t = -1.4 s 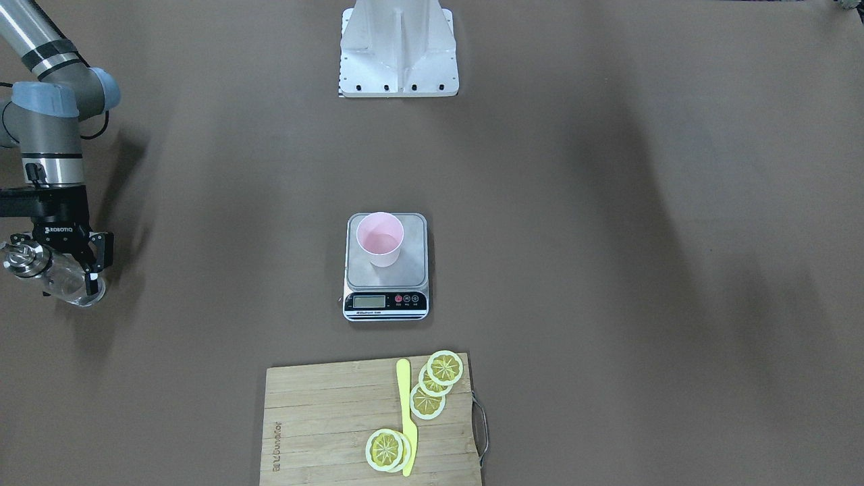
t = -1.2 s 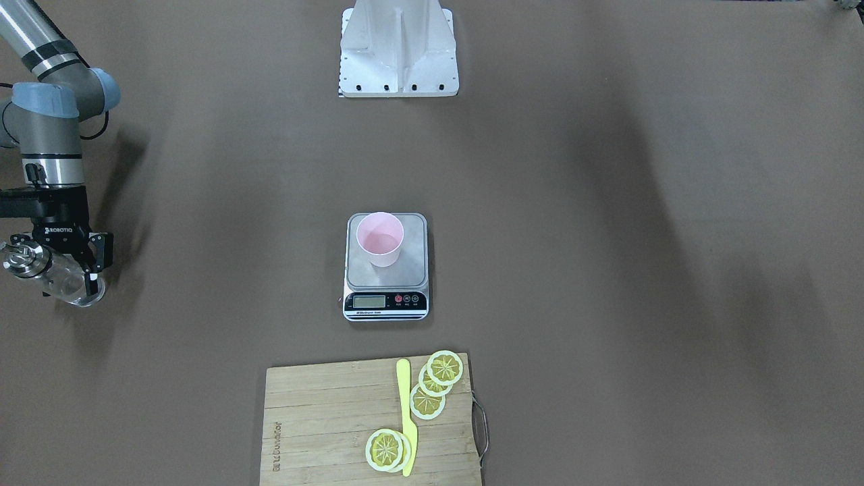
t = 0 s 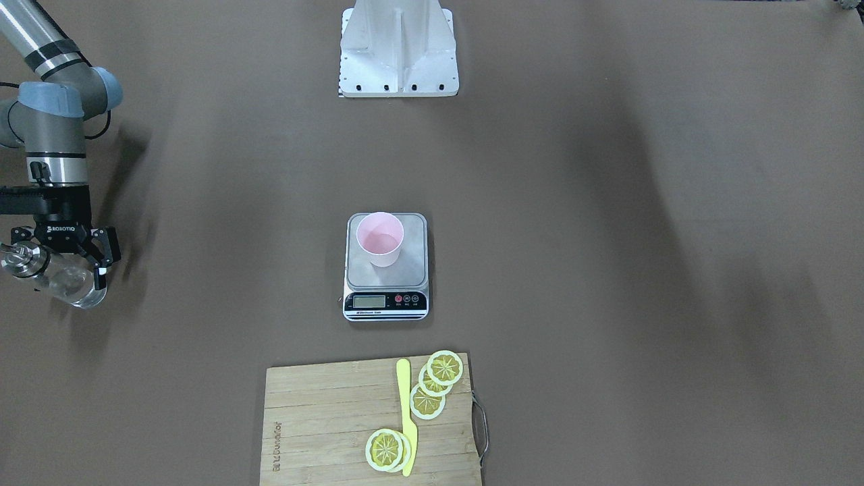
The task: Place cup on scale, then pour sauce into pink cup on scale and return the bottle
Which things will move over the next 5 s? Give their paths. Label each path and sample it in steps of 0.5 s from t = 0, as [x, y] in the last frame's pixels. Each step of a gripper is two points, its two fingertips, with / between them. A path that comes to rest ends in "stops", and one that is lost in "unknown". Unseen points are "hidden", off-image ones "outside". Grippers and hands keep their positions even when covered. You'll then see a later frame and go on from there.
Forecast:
robot's right gripper: [98, 287]/[43, 286] [101, 265]/[48, 266] [103, 224]/[50, 226] [78, 199]/[24, 202] [5, 218]/outside outside outside outside outside outside outside

